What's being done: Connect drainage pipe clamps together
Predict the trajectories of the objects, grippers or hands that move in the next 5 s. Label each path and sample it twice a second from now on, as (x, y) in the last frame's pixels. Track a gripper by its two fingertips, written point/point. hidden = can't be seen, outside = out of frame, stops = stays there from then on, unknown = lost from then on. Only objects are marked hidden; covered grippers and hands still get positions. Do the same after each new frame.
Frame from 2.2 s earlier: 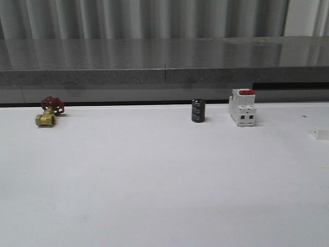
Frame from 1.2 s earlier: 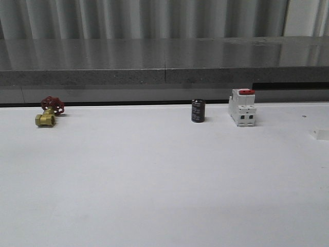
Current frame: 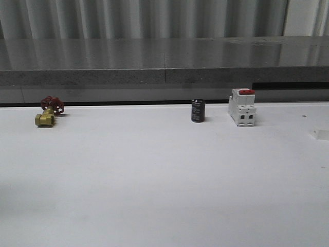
robot's left gripper: outside outside outside outside outside outside outside outside (81, 144)/(89, 145) (88, 153)/(96, 154) (77, 155)/(102, 159)

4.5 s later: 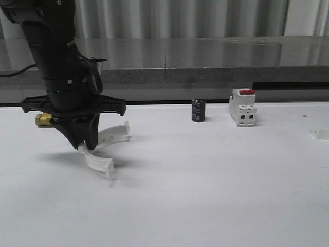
white half-ring pipe clamp: (103, 149) (103, 152) (103, 156) (102, 159) stops
robot's left gripper: (88, 153)/(96, 154) (77, 155)/(102, 159) (61, 60)/(91, 62) outside outside stops

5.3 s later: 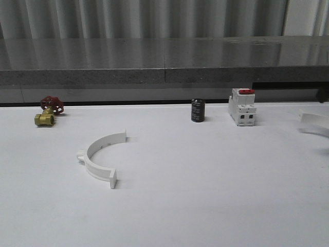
white half-ring pipe clamp: (322, 125) (235, 114) (172, 133) (154, 147) (146, 147) (141, 153) (140, 157) stops
robot's right gripper: outside (250, 112)/(263, 111) (183, 129)/(195, 128) (168, 143)/(179, 142) (160, 147)/(172, 147) (156, 148)/(167, 148) (154, 155)/(166, 155) (148, 156)/(168, 157) (159, 114)/(183, 115) (311, 45)/outside outside

